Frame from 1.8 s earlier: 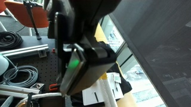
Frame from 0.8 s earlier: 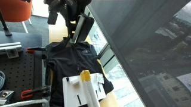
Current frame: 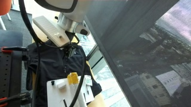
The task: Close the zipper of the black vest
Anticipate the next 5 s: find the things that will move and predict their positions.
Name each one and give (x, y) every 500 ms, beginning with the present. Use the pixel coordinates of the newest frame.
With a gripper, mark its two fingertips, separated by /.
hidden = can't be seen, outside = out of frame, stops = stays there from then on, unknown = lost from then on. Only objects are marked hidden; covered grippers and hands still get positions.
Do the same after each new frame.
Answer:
robot gripper: (50, 48)/(68, 50) (55, 54)/(71, 56) (60, 61)/(74, 62) (61, 63)/(74, 64) (62, 65)/(73, 66) (61, 66)/(72, 67) (59, 66)/(70, 68) (60, 67)/(71, 69) (61, 69)/(72, 70) (65, 70)/(67, 70) (66, 70)/(67, 70)

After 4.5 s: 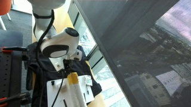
black vest zipper pull: (66, 70) (66, 70) (66, 68) (65, 63) hidden hidden hidden hidden hidden (58, 37) (58, 37)
robot gripper: (66, 70)/(67, 70) (66, 70)/(67, 70) (66, 67)/(67, 68) (65, 63)/(66, 63) (63, 56)/(65, 56) (62, 50)/(63, 50) (61, 46)/(62, 46) (59, 42)/(61, 42) (59, 38)/(60, 39) (57, 36)/(59, 36) (57, 36)/(59, 36)

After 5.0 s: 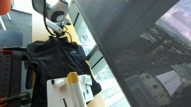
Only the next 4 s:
black vest zipper pull: (58, 37) (58, 37) (58, 38) (58, 39) hidden hidden hidden hidden (59, 41)
robot gripper: (57, 36)/(59, 36) (56, 36)/(60, 37) (54, 36)/(63, 37) (55, 38)/(65, 40) (53, 42)/(64, 43) (53, 43)/(66, 44) (53, 43)/(69, 45) (53, 42)/(70, 44) (53, 40)/(70, 42)

